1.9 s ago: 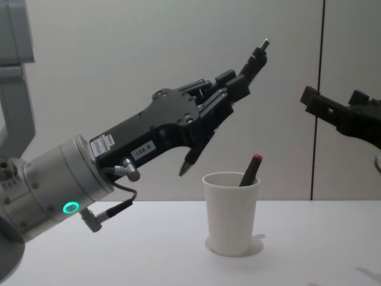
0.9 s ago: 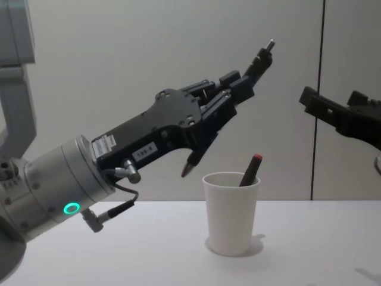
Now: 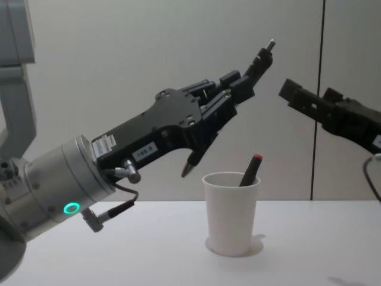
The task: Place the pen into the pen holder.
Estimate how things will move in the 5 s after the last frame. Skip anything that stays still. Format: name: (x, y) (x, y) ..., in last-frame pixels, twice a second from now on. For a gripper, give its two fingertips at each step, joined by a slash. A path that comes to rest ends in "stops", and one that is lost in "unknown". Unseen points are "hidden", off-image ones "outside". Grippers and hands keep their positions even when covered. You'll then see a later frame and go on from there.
right gripper: (285, 87)/(327, 95) (266, 83)/(304, 96) (258, 78)/(296, 93) (252, 74)/(292, 92) (265, 75)/(302, 91) (272, 65)/(306, 84) (270, 52)/(300, 76) (267, 39)/(291, 68) (254, 42)/(278, 72) (240, 46)/(264, 77) (230, 45)/(254, 78)

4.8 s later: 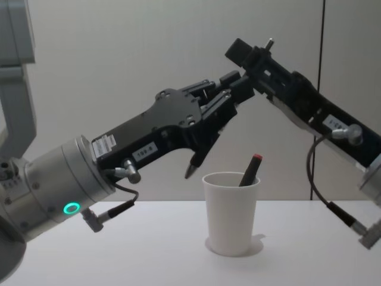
left gripper: (239, 78)/(249, 85) (239, 78)/(249, 85) (239, 78)/(249, 85) (239, 78)/(249, 85) (239, 78)/(249, 85) (239, 78)/(249, 85) (239, 78)/(248, 85) (239, 78)/(249, 85) (238, 76)/(255, 87) (233, 74)/(264, 91) (229, 73)/(267, 94)
right gripper: (232, 47)/(255, 79) (229, 43)/(254, 77) (231, 40)/(257, 77) (235, 41)/(260, 76) (240, 46)/(256, 67) (245, 54)/(251, 61) (246, 57)/(249, 61) (245, 56)/(248, 61) (246, 56)/(249, 60) (247, 53)/(250, 58) (250, 53)/(253, 57)

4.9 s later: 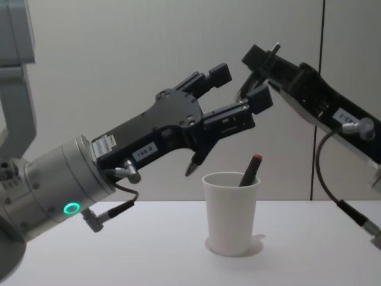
black ballpoint pen: (233, 108) (250, 109) (275, 103) (288, 89) (287, 84) (278, 91) (269, 103) (260, 125) (242, 167) (222, 206) (222, 206)
right gripper: (248, 52)/(251, 57) (261, 56)/(265, 59) (283, 52)/(288, 54) (292, 41)/(302, 43) (287, 40)/(298, 41) (275, 51)/(286, 51) (265, 64)/(276, 64) (256, 77)/(267, 76) (245, 86)/(264, 85) (234, 89)/(270, 87) (231, 88)/(273, 87)

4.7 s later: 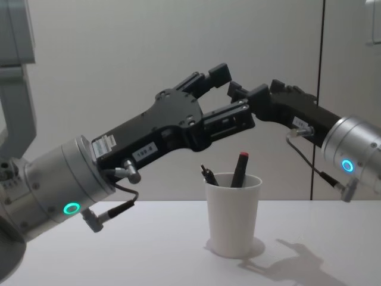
left gripper: (229, 73)/(267, 94) (229, 73)/(267, 94) (229, 73)/(267, 94) (228, 73)/(266, 94) (221, 81)/(261, 101) (210, 95)/(253, 111) (200, 108)/(245, 122) (183, 119)/(232, 133) (161, 126)/(211, 141) (139, 127)/(191, 144) (139, 127)/(190, 144)
right gripper: (231, 89)/(273, 87) (231, 88)/(273, 86) (231, 88)/(273, 86) (233, 90)/(275, 88) (251, 102)/(295, 100) (279, 122)/(326, 118) (306, 142)/(357, 136) (329, 157)/(380, 149) stops

